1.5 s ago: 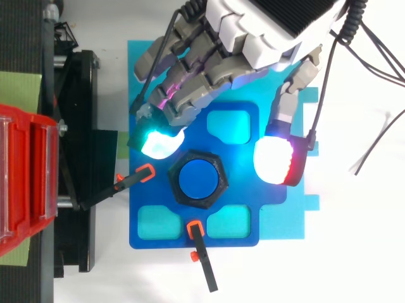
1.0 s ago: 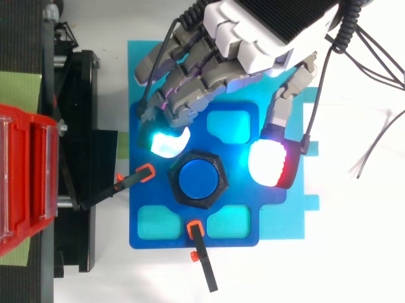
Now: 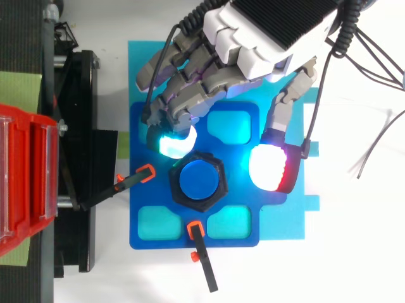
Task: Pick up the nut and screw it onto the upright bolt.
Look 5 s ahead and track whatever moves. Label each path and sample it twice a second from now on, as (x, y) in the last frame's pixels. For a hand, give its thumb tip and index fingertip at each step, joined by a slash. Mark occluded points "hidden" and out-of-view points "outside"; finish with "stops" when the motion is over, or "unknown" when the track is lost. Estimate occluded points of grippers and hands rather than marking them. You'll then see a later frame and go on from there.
robot hand with glowing fingertips: (265, 178)/(178, 150) (265, 177)/(185, 147) (265, 175)/(192, 144) (267, 173)/(186, 145) (269, 171)/(161, 150) (265, 183)/(159, 160) (262, 188)/(164, 162) (263, 182)/(177, 151) (265, 179)/(176, 151) (267, 177)/(165, 159) (270, 179)/(162, 167)

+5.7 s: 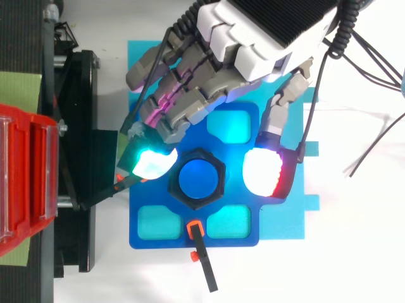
robot hand with glowing fingertips: (259, 184)/(153, 170) (258, 181)/(159, 158) (260, 176)/(175, 145) (268, 167)/(189, 134) (280, 159)/(187, 134) (286, 150)/(165, 132) (265, 160)/(139, 138) (258, 169)/(138, 145) (262, 165)/(151, 130) (256, 155)/(160, 113) (249, 146)/(167, 97)

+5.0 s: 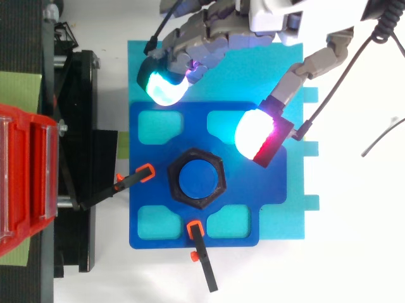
robot hand with glowing fingertips: (249, 146)/(167, 97) (246, 165)/(165, 113) (245, 188)/(163, 133) (244, 205)/(166, 147) (240, 217)/(168, 156) (243, 196)/(191, 139) (246, 179)/(206, 128) (249, 169)/(214, 119) (266, 159)/(222, 108) (261, 174)/(190, 114) (242, 207)/(138, 135)

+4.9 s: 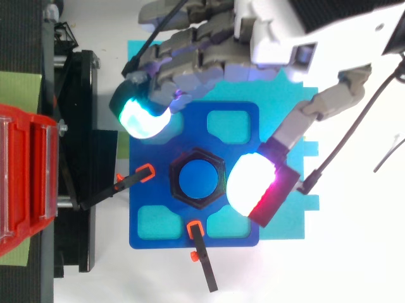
robot hand with glowing fingertips: (244, 199)/(144, 128) (232, 239)/(118, 163) (234, 232)/(126, 161) (237, 226)/(139, 160) (240, 226)/(151, 162) (245, 220)/(167, 159) (251, 209)/(185, 152) (256, 199)/(203, 145) (263, 187)/(203, 134) (271, 175)/(190, 121) (297, 160)/(207, 100)

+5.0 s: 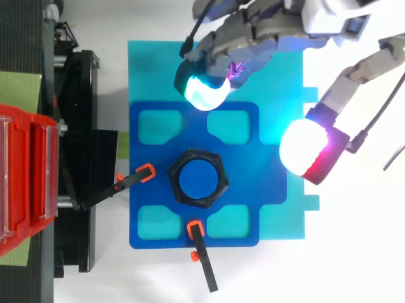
robot hand with glowing fingertips: (297, 160)/(207, 100) (352, 136)/(257, 65) (387, 121)/(289, 39) outside outside outside outside outside outside outside outside

